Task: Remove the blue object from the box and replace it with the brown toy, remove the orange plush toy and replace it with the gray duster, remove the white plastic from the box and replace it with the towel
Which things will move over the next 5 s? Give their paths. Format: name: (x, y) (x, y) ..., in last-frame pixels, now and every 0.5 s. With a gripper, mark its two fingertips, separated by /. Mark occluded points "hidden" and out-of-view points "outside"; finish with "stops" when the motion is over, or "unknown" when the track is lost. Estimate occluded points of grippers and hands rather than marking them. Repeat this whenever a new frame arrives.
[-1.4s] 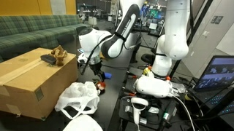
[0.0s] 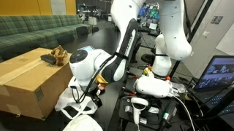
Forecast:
white towel: (83, 128) (83, 128) (83, 128) (83, 128) (83, 128) (83, 128) (83, 128) (80, 127) (74, 126) (62, 120) (45, 111)
gripper: (91, 96)/(98, 106) (88, 105)/(98, 114) (82, 114)/(92, 125) (79, 123)/outside (79, 126)/outside (78, 130)/outside (78, 130)/outside (78, 130)/outside (76, 123)/(79, 125) (63, 112)/(66, 115) (47, 102)/(49, 106)

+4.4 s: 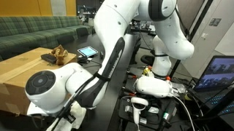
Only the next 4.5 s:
white towel: (65, 122) (49, 113) (31, 103) (27, 74) (23, 65) (28, 58) (31, 57) (37, 65) stops
gripper: (66, 116)/(69, 118) (51, 103)/(52, 107) (35, 89)/(35, 93) (29, 62)/(27, 65) (23, 52)/(20, 55) (28, 48)/(25, 50) (32, 46)/(29, 47) (40, 43)/(29, 48) (53, 41)/(43, 48) (71, 46)/(67, 54)

